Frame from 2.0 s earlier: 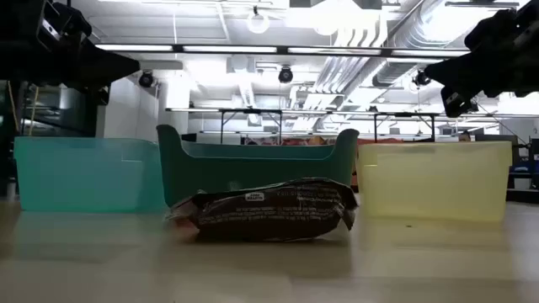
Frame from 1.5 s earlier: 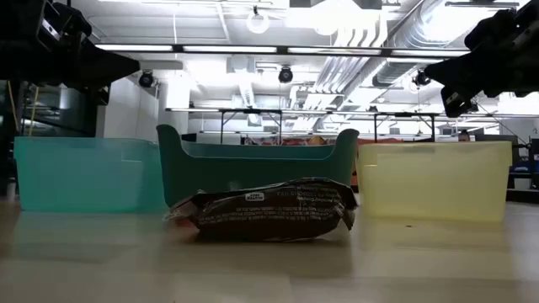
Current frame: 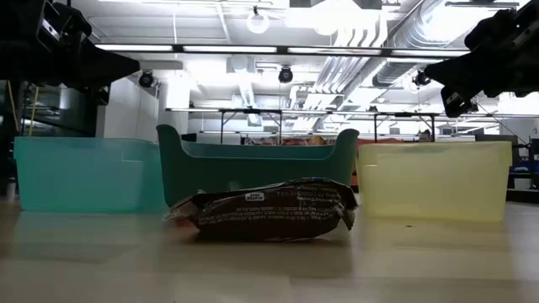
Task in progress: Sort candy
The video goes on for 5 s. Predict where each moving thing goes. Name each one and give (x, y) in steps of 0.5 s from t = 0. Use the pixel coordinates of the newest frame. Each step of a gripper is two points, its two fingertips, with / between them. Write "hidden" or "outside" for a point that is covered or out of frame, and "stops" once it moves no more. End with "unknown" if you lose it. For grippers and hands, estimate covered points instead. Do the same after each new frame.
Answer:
reddish-brown candy bar: hidden hidden hidden hidden hidden hidden hidden hidden hidden (229, 91) (255, 77)
robot's left gripper: (139, 66)/(139, 66) (139, 66)/(139, 66) (139, 66)/(139, 66) (139, 65)/(139, 65) outside (174, 35)/(175, 34) (169, 141)/(179, 137) (157, 176)/(168, 176) (153, 184)/(158, 185) (238, 84)/(238, 84) (264, 75)/(264, 73)

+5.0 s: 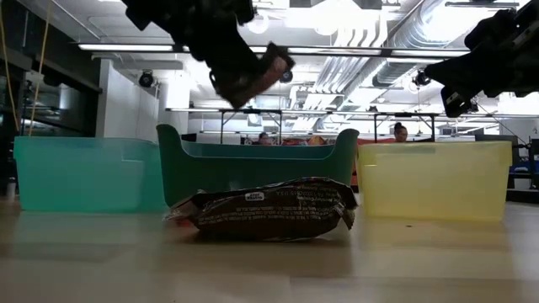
brown gluten-free candy bar: (272, 210) (272, 210) (272, 210) (272, 210) (272, 210) (272, 210) (272, 210) (293, 168) (314, 126) hidden hidden
robot's left gripper: (264, 75)/(264, 73) (275, 67)/(275, 41) outside (203, 15)/outside (186, 4)/outside (184, 10)/outside (185, 15)/outside stops
robot's right gripper: (426, 73)/(426, 73) (427, 73)/(426, 73) (426, 67)/(426, 67) outside outside (393, 2)/(367, 45) (382, 155)/(354, 172) (320, 179)/(307, 181) (351, 132)/(349, 133) (306, 61)/(306, 61) (306, 94)/(304, 102)

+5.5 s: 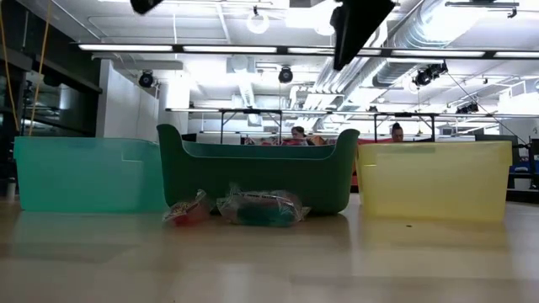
robot's left gripper: outside outside outside outside outside outside outside (277, 54)/(277, 54) (270, 99)/(271, 93) (246, 19)/outside (227, 12)/outside
robot's right gripper: (347, 63)/(341, 69) (359, 24)/(360, 30) (359, 24)/(359, 30) (358, 24)/(359, 30) (358, 24)/(360, 30) (359, 24)/(359, 30) (359, 24)/(358, 29) (364, 14)/(366, 24) (365, 14)/(369, 24) (360, 18)/(374, 30) (365, 88)/(381, 87)

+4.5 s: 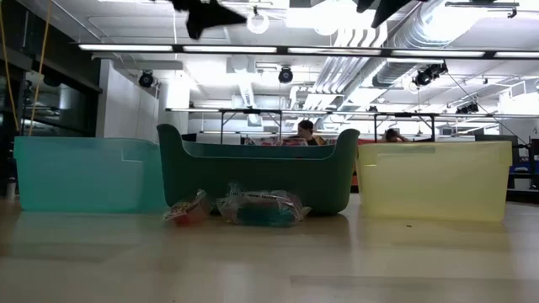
dark wrapped candy: hidden hidden hidden hidden hidden hidden (365, 105) (352, 99) (330, 88) (309, 77) hidden
robot's left gripper: (246, 19)/outside (227, 12)/outside (223, 27)/(232, 13) (219, 34)/(228, 22) (218, 37)/(227, 26) (218, 37)/(227, 26) (196, 12)/(205, 2) outside outside outside outside
robot's right gripper: (360, 18)/(374, 30) (365, 88)/(381, 87) (383, 148)/(395, 145) (397, 174)/(409, 171) (395, 181)/(408, 176) (404, 190)/(412, 186) (387, 133)/(388, 133) (334, 86)/(334, 87) (292, 75)/(292, 76) (289, 70)/(288, 94) (291, 38)/(297, 61)

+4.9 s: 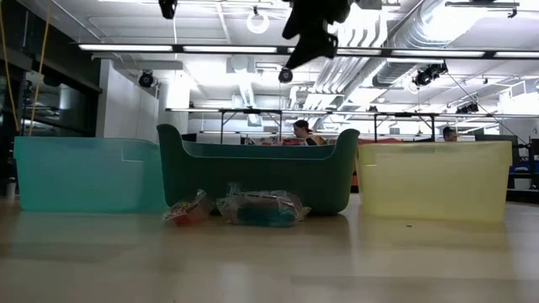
brown wrapped candy: hidden hidden hidden hidden hidden (202, 85) (229, 35) hidden hidden hidden hidden
robot's left gripper: outside (176, 92)/(186, 83) (125, 155)/(139, 161) (119, 179)/(135, 185) (128, 181)/(130, 181) (214, 60)/(215, 59) (234, 12)/(234, 7) (242, 36)/(240, 27) (246, 32)/(240, 11) (231, 26)/(233, 4) (226, 23)/(228, 0)
robot's right gripper: (287, 39)/(291, 66) (341, 59)/(347, 72) (352, 82)/(360, 93) (353, 82)/(359, 92) (352, 81)/(359, 92) (329, 57)/(336, 76) (317, 4)/(316, 39) outside/(321, 29) outside/(330, 28) (362, 73)/(381, 87) (401, 129)/(429, 126)

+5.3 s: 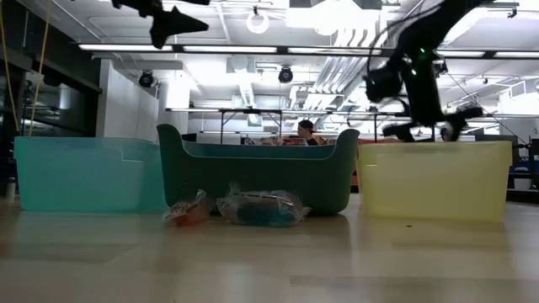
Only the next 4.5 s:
small brown wrapped candy: hidden hidden hidden (417, 136) hidden (290, 13) hidden hidden hidden hidden
robot's left gripper: (208, 26)/(209, 4) (192, 16)/outside (191, 21)/(195, 1) (189, 24)/(195, 5) (188, 26)/(194, 9) (188, 26)/(194, 9) (188, 26)/(195, 8) (190, 23)/(195, 4) (191, 19)/outside (194, 24)/(198, 4)
robot's right gripper: (423, 165)/(453, 160) (425, 182)/(454, 184) (442, 189)/(453, 189) (385, 104)/(386, 105) outside (293, 35)/(295, 51) (290, 17)/(293, 40) outside/(340, 14) outside outside

